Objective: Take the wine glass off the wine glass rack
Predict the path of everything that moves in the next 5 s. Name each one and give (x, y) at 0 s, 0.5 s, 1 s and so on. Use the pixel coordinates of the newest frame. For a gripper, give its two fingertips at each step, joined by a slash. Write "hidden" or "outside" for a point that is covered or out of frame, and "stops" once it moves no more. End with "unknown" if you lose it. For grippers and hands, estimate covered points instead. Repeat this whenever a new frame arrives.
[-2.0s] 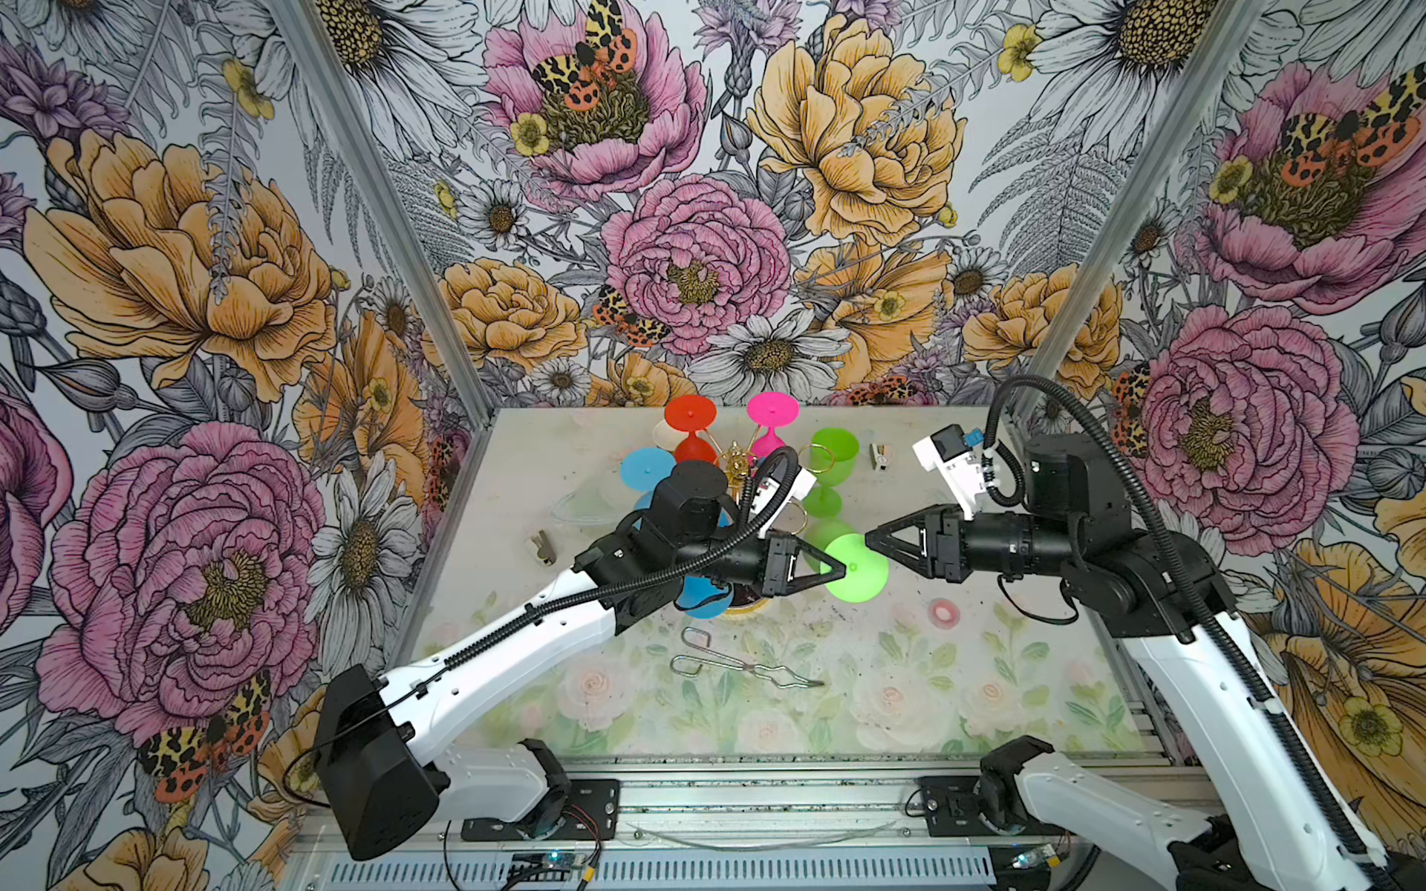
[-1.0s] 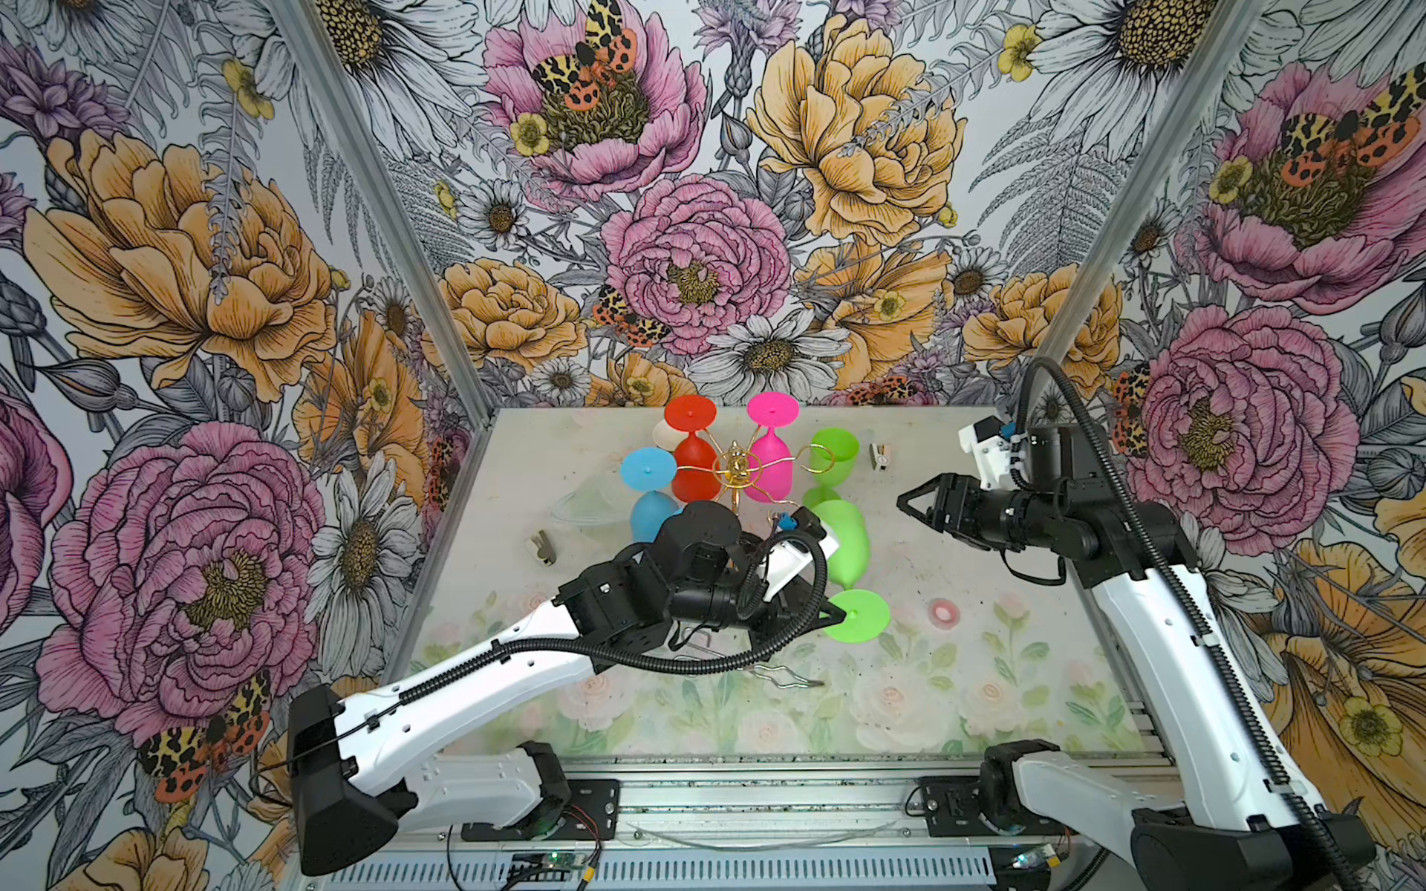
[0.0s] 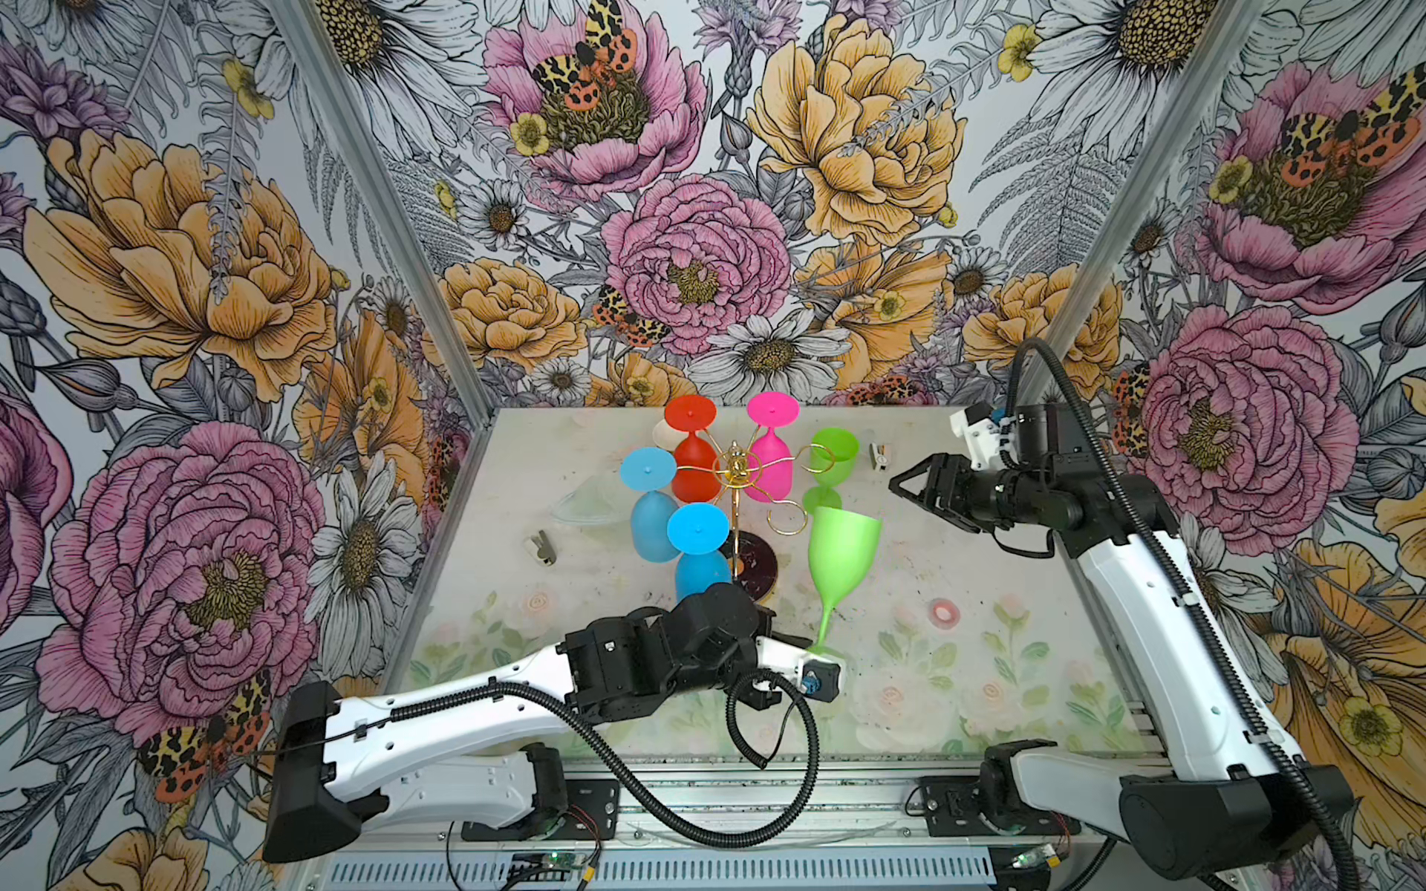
green wine glass: (840, 575) (832, 570) (829, 557) (830, 560) (834, 564) (839, 576) (844, 578) (853, 574) (881, 566) (898, 537) (898, 502)
robot's left gripper: (809, 642)/(809, 645) (791, 622)/(790, 625) (786, 608)/(786, 610) (786, 608)/(785, 610) (785, 607)/(784, 609) (785, 617)/(784, 619) (790, 621)/(779, 634) (802, 638)/(782, 666) (821, 618)/(832, 683) (783, 619)/(818, 688) (697, 575)/(749, 628)
robot's right gripper: (892, 485)/(917, 500) (881, 484)/(900, 499) (864, 508)/(877, 517) (866, 525)/(874, 529) (871, 534)/(874, 536) (877, 552)/(878, 552) (880, 557)/(881, 558) (895, 553)/(896, 553) (923, 545)/(925, 545) (940, 517)/(941, 517) (937, 481)/(938, 481)

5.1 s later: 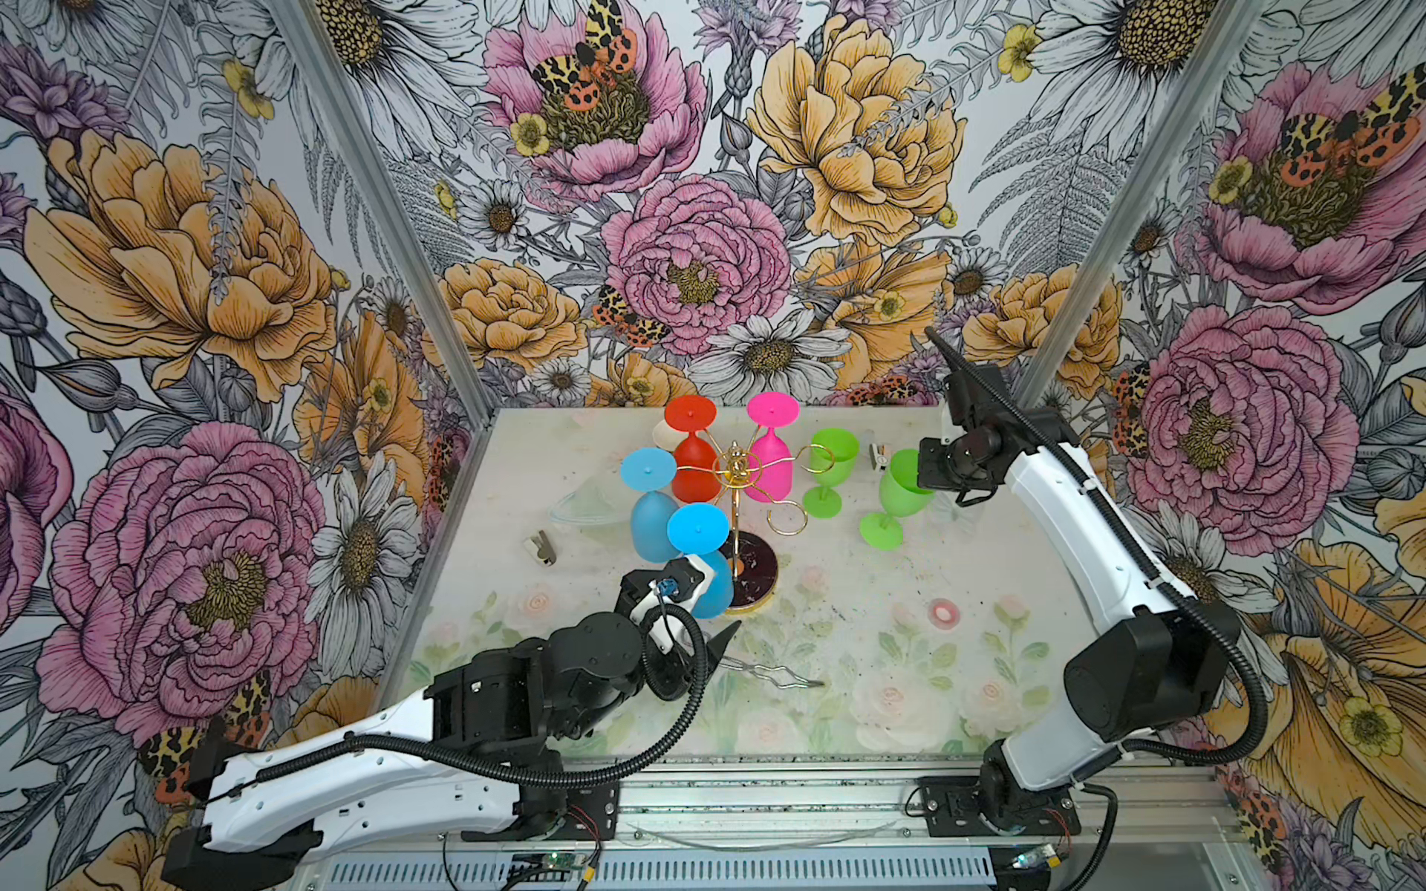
green wine glass: (898, 495) (893, 472) (887, 468) stops
robot's left gripper: (685, 573)/(737, 624) (642, 573)/(697, 612) (607, 566)/(666, 593) (605, 567)/(664, 593) (603, 569)/(662, 595) (602, 569)/(661, 595) (602, 569)/(661, 594) (600, 565)/(663, 587) (628, 557)/(682, 573) (647, 537)/(678, 530) (668, 539)/(689, 529)
robot's right gripper: (936, 475)/(938, 475) (931, 451)/(933, 451) (918, 445)/(919, 445) (914, 446)/(915, 446) (909, 442)/(911, 443) (909, 443)/(912, 443) (902, 443)/(917, 443) (898, 416)/(945, 419) (867, 486)/(908, 484) (863, 528)/(900, 524) (851, 523)/(886, 518)

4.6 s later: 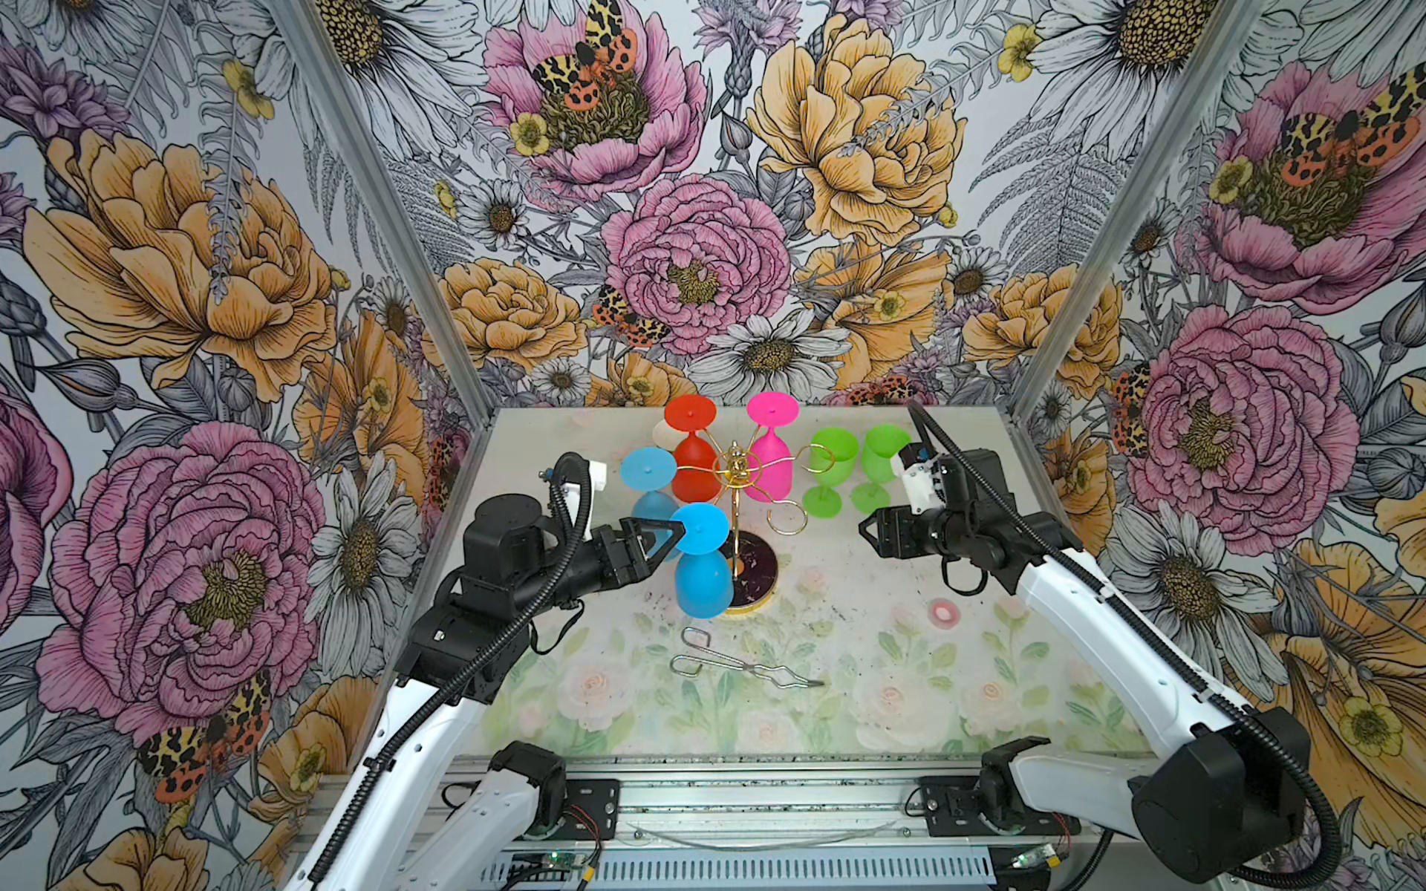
bright blue wine glass: (700, 559) (700, 559) (700, 559) (695, 557) (693, 550) (697, 544) (702, 538) (706, 532) (708, 526) (698, 514) (683, 513)
robot's left gripper: (653, 537)/(681, 528) (670, 537)/(688, 529) (679, 531)/(686, 527) (671, 525)/(675, 523) (674, 524)/(676, 522) (677, 521)/(678, 520) (677, 509)/(677, 508) (682, 500)/(683, 499) (684, 496)/(684, 495) (677, 482)/(678, 481) (659, 479)/(659, 478)

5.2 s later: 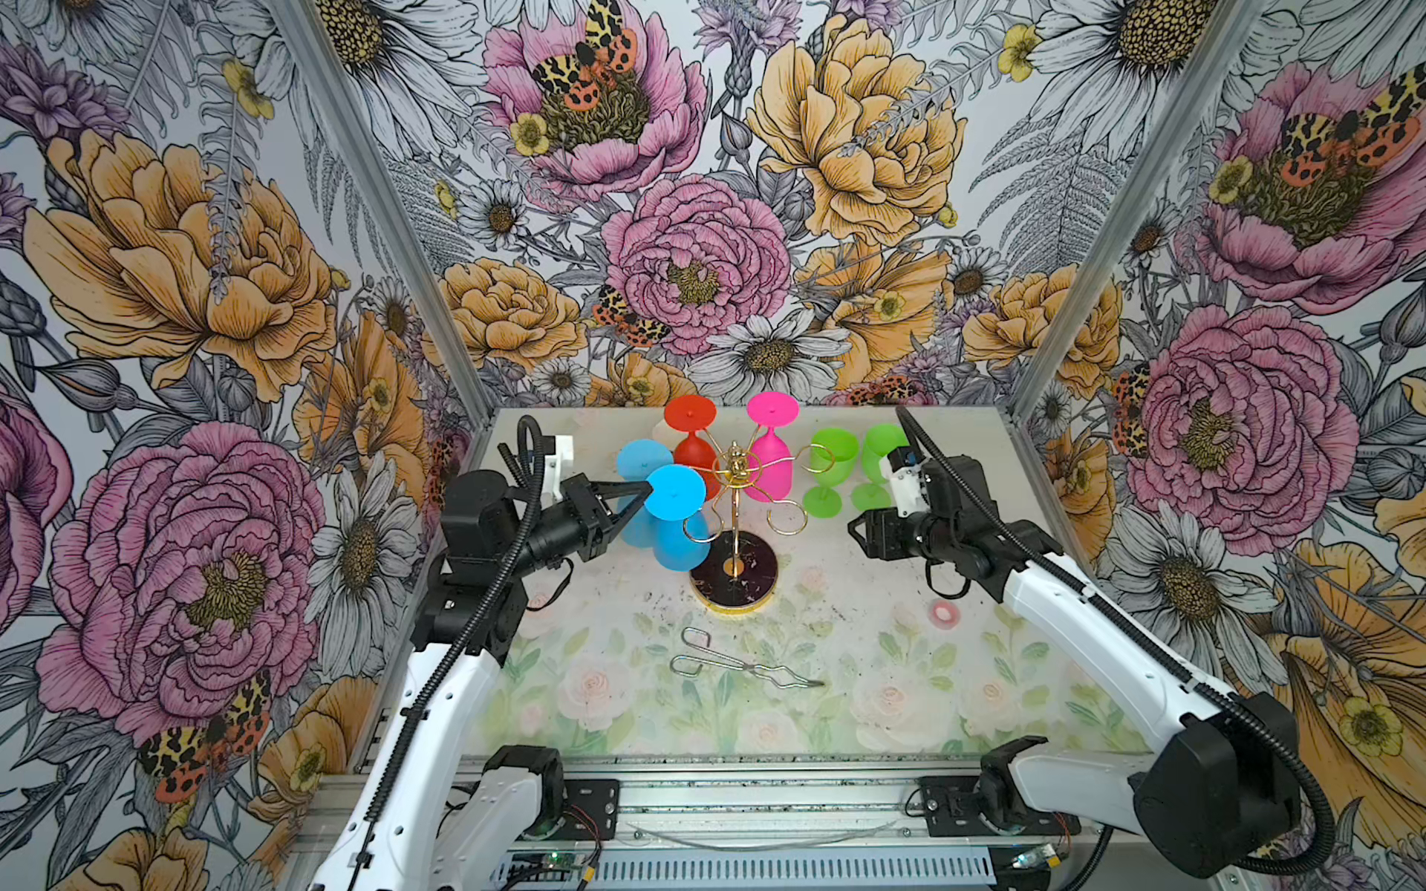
bright blue wine glass: (677, 517) (675, 544) (697, 569) (749, 587) (802, 588) (846, 584) (866, 574) (859, 568) (845, 559) (843, 547) (847, 545)
robot's left gripper: (649, 488)/(649, 487) (643, 516)/(643, 515) (661, 541)/(661, 541) (723, 563)/(723, 563) (778, 551)/(779, 551) (845, 592)/(845, 594) (857, 608)/(858, 611) (848, 642)/(848, 645) (823, 624)/(822, 626) (819, 614)/(818, 615) (818, 610)/(817, 611)
robot's right gripper: (849, 528)/(882, 524) (846, 529)/(879, 525) (847, 529)/(880, 526) (852, 526)/(886, 525) (881, 533)/(917, 540) (900, 542)/(937, 552) (925, 534)/(964, 544) (931, 488)/(969, 499) (894, 492)/(925, 500) (880, 501)/(905, 509) (878, 507)/(893, 511)

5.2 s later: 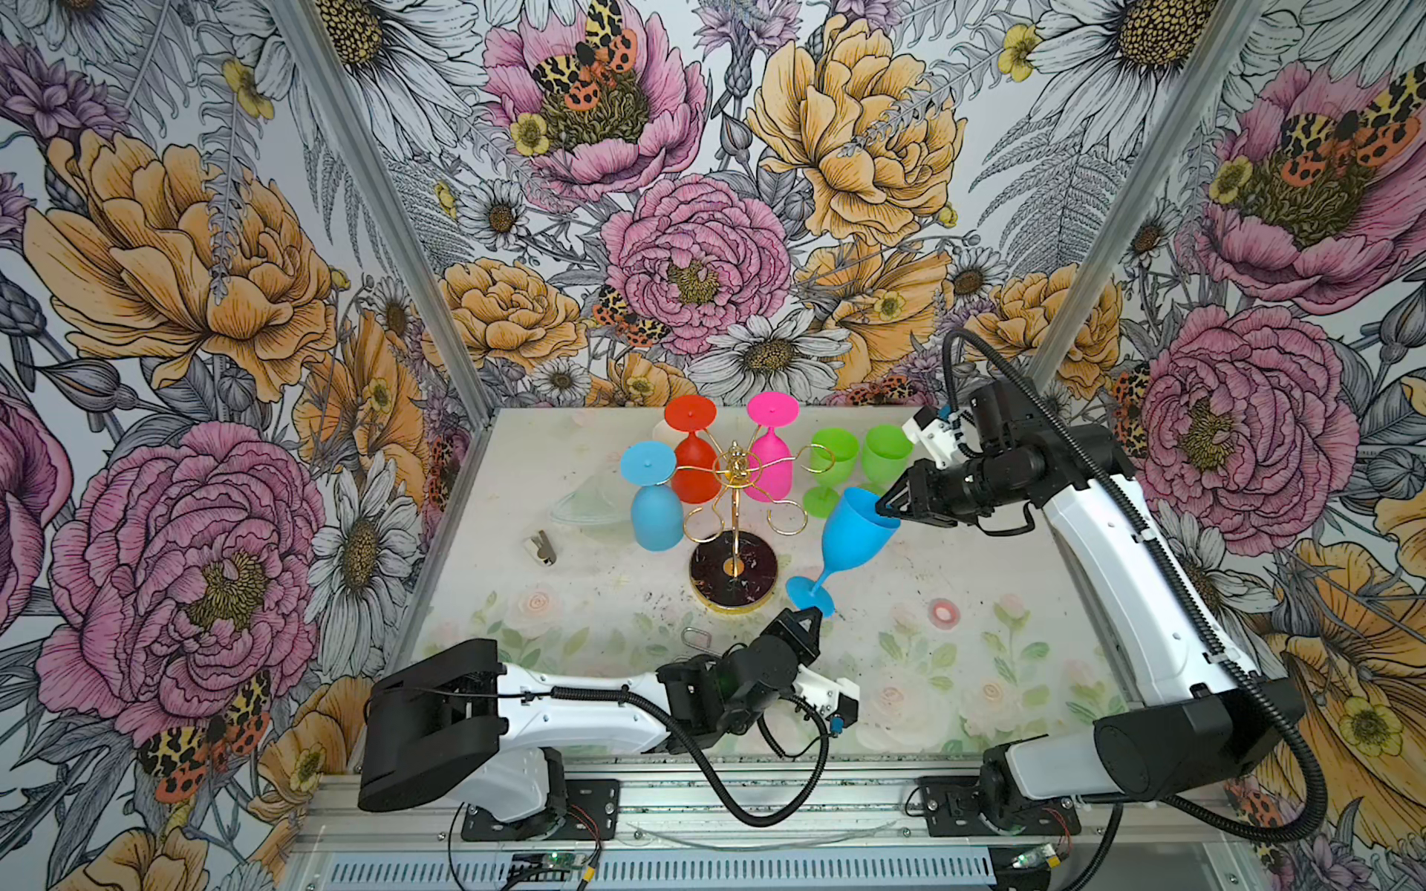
bright blue wine glass: (849, 546) (849, 542) (849, 539) (855, 539) (854, 529) (844, 516) (835, 514) stops
robot's left gripper: (819, 611)/(817, 612) (818, 609)/(817, 610) (820, 606)/(811, 615) (818, 602)/(810, 642) (771, 562)/(807, 622) (671, 528)/(734, 565) (645, 528)/(705, 547) (621, 520)/(677, 522) (601, 511)/(653, 502) (592, 508)/(643, 494) (597, 497)/(642, 479)
robot's right gripper: (879, 508)/(891, 511) (882, 510)/(886, 511) (887, 511)/(888, 511) (900, 511)/(901, 511) (888, 499)/(889, 499) (876, 492)/(877, 492) (866, 490)/(867, 490) (859, 487)/(860, 487) (853, 487)/(855, 487) (842, 486)/(856, 486) (840, 467)/(882, 468)

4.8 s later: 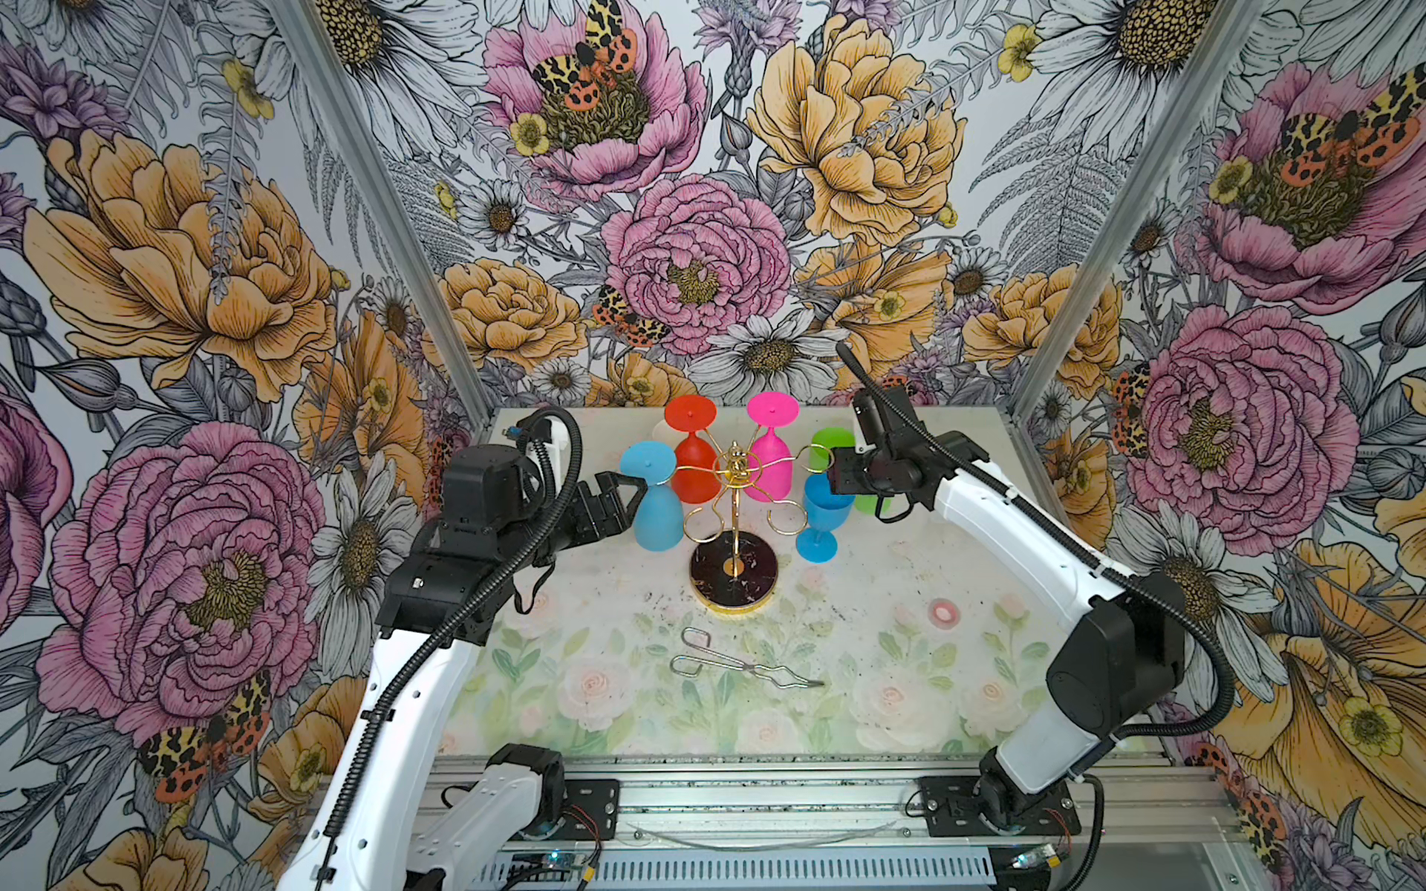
light blue wine glass: (653, 497) (653, 497) (653, 497) (653, 497) (645, 487) (635, 481) (644, 481) (655, 483) (664, 483) (669, 472) (664, 463)
robot's left gripper: (594, 500)/(644, 485) (604, 486)/(639, 467) (624, 475)/(643, 462) (631, 472)/(640, 465) (633, 463)/(637, 460) (636, 460)/(637, 459) (642, 457)/(643, 456) (650, 458)/(651, 457) (658, 458)/(659, 457) (665, 447)/(666, 446) (652, 435)/(653, 434)
robot's right gripper: (830, 471)/(867, 471) (855, 500)/(899, 499) (862, 519)/(905, 516) stops

